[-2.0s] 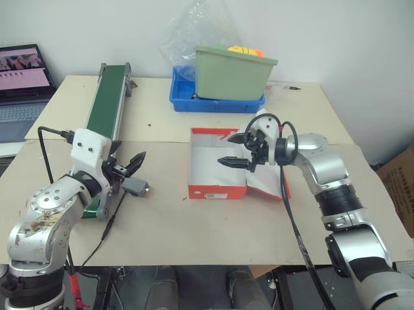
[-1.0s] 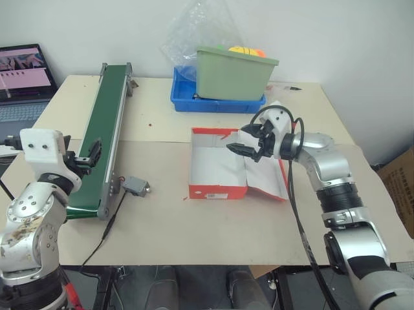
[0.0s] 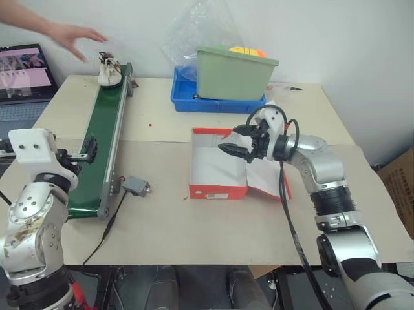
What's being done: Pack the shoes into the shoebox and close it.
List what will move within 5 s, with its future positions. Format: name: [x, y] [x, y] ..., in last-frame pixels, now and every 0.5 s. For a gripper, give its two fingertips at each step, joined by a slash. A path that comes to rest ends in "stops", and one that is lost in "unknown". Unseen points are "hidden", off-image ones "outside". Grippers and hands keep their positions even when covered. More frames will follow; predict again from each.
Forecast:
white shoe with brown laces: [110, 71] [105, 86] [102, 103] [96, 125] [92, 143] [149, 90] [184, 87] [207, 81] [204, 81] [203, 91] [218, 128]
left gripper: [54, 134]/[92, 136] [52, 136]/[89, 134] [53, 143]/[89, 144] [59, 128]/[90, 127] [82, 141]/[92, 145] [132, 96]/[142, 101] [164, 92]/[173, 98] [185, 88]/[195, 94] [184, 88]/[193, 95] [178, 94]/[191, 94] [145, 90]/[163, 90]
right gripper: [232, 129]/[218, 146] [228, 130]/[213, 147] [208, 137]/[194, 156] [208, 138]/[194, 157] [212, 139]/[198, 158] [208, 132]/[191, 144] [203, 111]/[198, 108] [208, 104]/[204, 98] [210, 101]/[208, 96] [211, 108]/[209, 103] [227, 139]/[224, 135]

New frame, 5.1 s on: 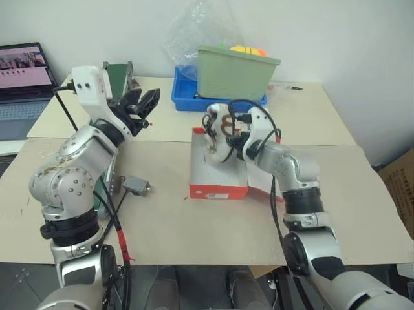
white shoe with brown laces: [220, 133] [232, 153] [234, 167] [231, 172] stops
white shoe with brown laces: hidden hidden hidden hidden hidden hidden [35, 33] [65, 59] [95, 85] [102, 105] [95, 126]
red shoebox with hinged lid: [233, 163] [236, 164] [239, 166] [239, 168] stops
left gripper: [141, 89]/[159, 89] [152, 100]/[169, 99] [153, 112]/[170, 111] [139, 112]/[158, 111] [100, 116]/[125, 115] [46, 140]/[83, 137] [31, 148]/[72, 146] [36, 148]/[76, 145] [41, 147]/[81, 145] [47, 156]/[84, 154] [54, 158]/[90, 156]
right gripper: [229, 143]/[226, 139] [238, 160]/[236, 156] [239, 164]/[235, 166] [232, 133]/[223, 144] [214, 103]/[196, 117] [198, 118]/[186, 138] [194, 123]/[182, 143] [192, 124]/[179, 144] [190, 125]/[176, 144] stops

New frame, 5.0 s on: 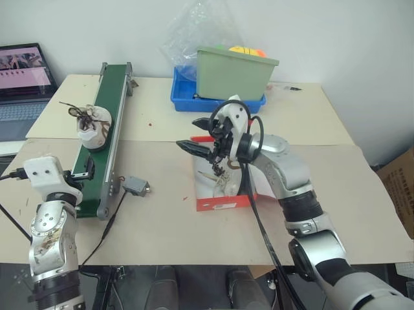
white shoe with brown laces: [229, 174] [229, 174] [229, 174] [229, 174] [229, 174] [229, 174] [229, 174] [229, 174] [229, 174] [229, 178] [230, 183]
white shoe with brown laces: [94, 128] [91, 147] [119, 130] [165, 101] [188, 107] [188, 107] [188, 107] [206, 126] [223, 155] [219, 169] [215, 183]
left gripper: [54, 158]/[90, 156] [73, 160]/[101, 158] [103, 142]/[124, 139] [146, 119]/[168, 115] [169, 121]/[191, 117] [168, 123]/[195, 120] [164, 125]/[201, 124] [140, 125]/[174, 128] [115, 129]/[146, 133] [118, 131]/[148, 134] [121, 132]/[151, 136]
right gripper: [191, 123]/[176, 142] [194, 123]/[178, 143] [194, 112]/[186, 122] [193, 97]/[195, 89] [199, 97]/[197, 88] [206, 99]/[204, 93] [205, 100]/[202, 94] [219, 117]/[217, 112] [230, 143]/[228, 139] [226, 158]/[223, 158] [221, 172]/[219, 176]

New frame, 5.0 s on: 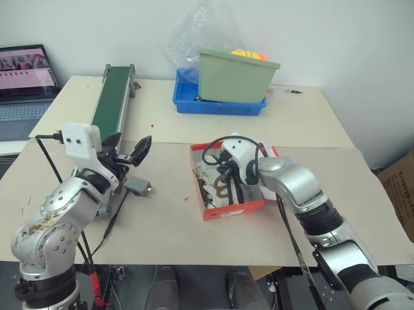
red shoebox with hinged lid: [239, 178] [239, 177] [239, 176] [239, 176] [238, 175] [238, 174] [228, 175] [218, 175] [211, 175] stops
left gripper: [121, 132]/[151, 136] [139, 131]/[168, 139] [163, 136]/[187, 151] [183, 145]/[201, 167] [189, 153]/[202, 178] [179, 152]/[194, 177] [176, 153]/[191, 178] [172, 155]/[189, 179] [165, 156]/[185, 178] [162, 156]/[184, 177] [161, 156]/[183, 177]
right gripper: [221, 172]/[219, 176] [219, 147]/[211, 161] [247, 156]/[236, 167] [280, 189]/[272, 191] [272, 213]/[266, 209] [272, 196]/[268, 193] [250, 187]/[247, 186] [229, 177]/[225, 179] [212, 166]/[209, 168] [195, 150]/[191, 152] [192, 153]/[188, 155]

